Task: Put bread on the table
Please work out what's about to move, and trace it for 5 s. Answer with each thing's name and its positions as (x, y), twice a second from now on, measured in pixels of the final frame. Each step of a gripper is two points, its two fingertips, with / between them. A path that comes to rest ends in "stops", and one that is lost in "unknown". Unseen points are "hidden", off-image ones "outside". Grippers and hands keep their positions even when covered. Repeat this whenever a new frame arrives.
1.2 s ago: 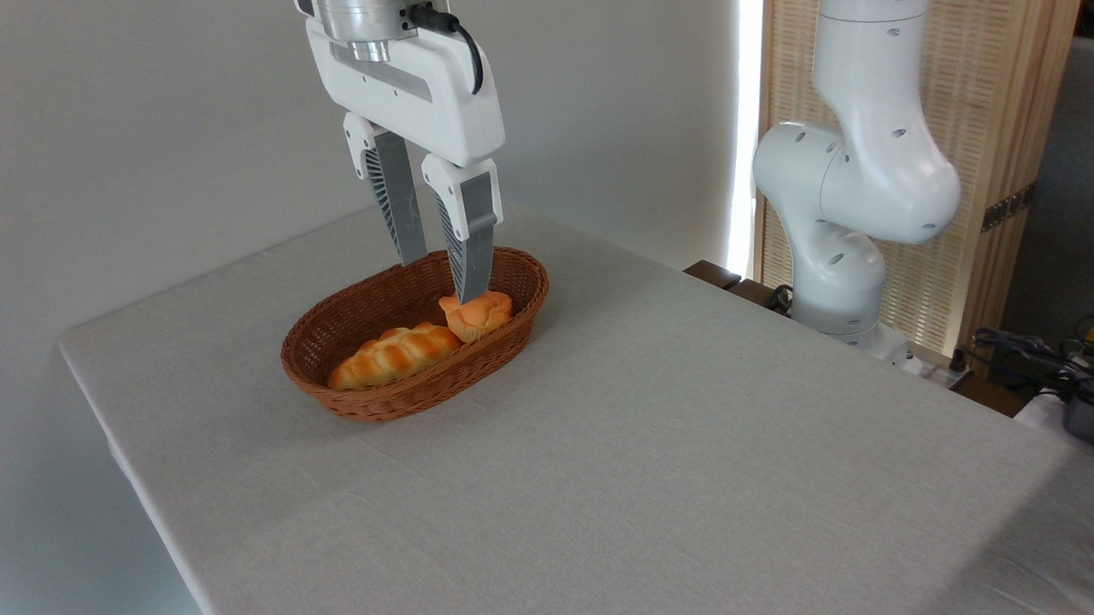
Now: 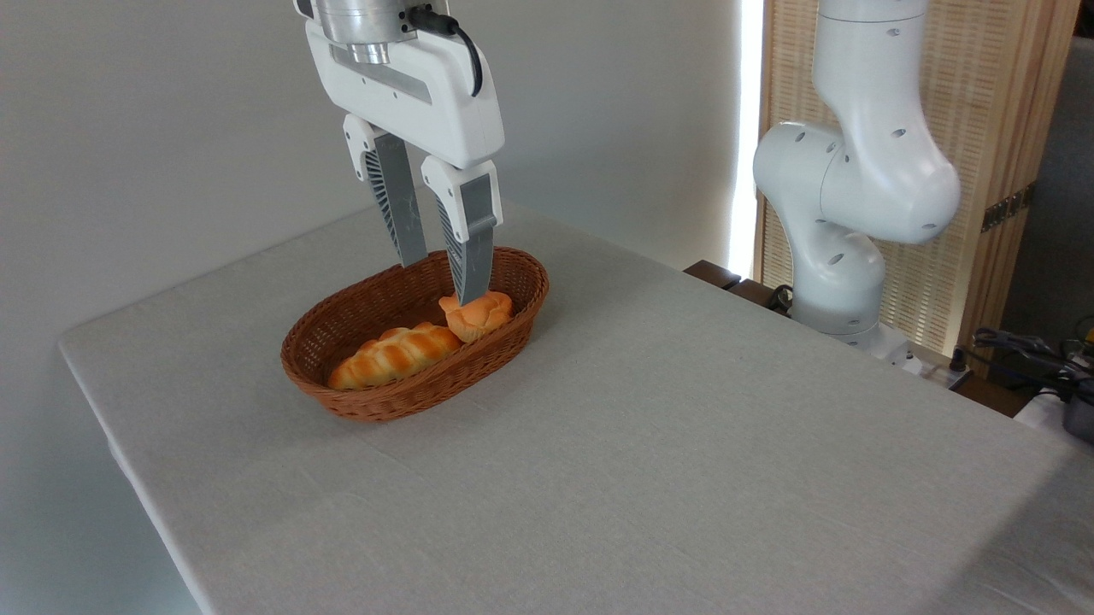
round orange bread bun: (477, 314) (477, 314) (477, 314) (477, 314) (477, 314) (478, 314) (483, 313) (482, 312) (480, 311) (470, 309) (424, 297)
robot gripper: (408, 263)/(467, 302) (407, 259)/(459, 298) (405, 244)/(443, 283) (420, 244)/(439, 282) (440, 261)/(450, 299) (455, 279)/(464, 316) (466, 288)/(475, 326) (467, 291)/(475, 325) (466, 293)/(472, 321) (455, 290)/(461, 315) (403, 273)/(417, 299)

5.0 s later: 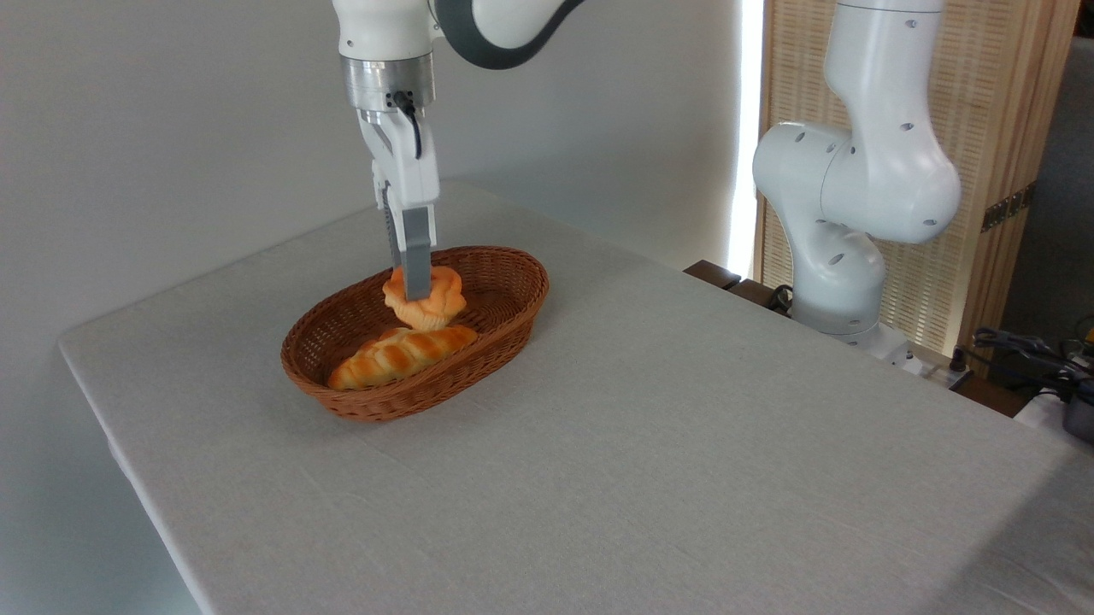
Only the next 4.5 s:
round orange bread bun: (424, 297) (452, 373) (482, 454) (475, 472) stops
robot gripper: (403, 273)/(417, 299) (429, 347)/(443, 376) (462, 427)/(470, 460) (456, 436)/(467, 478) (402, 400)/(431, 444) (383, 301)/(434, 343) (386, 294)/(442, 336) (389, 288)/(450, 328) stops

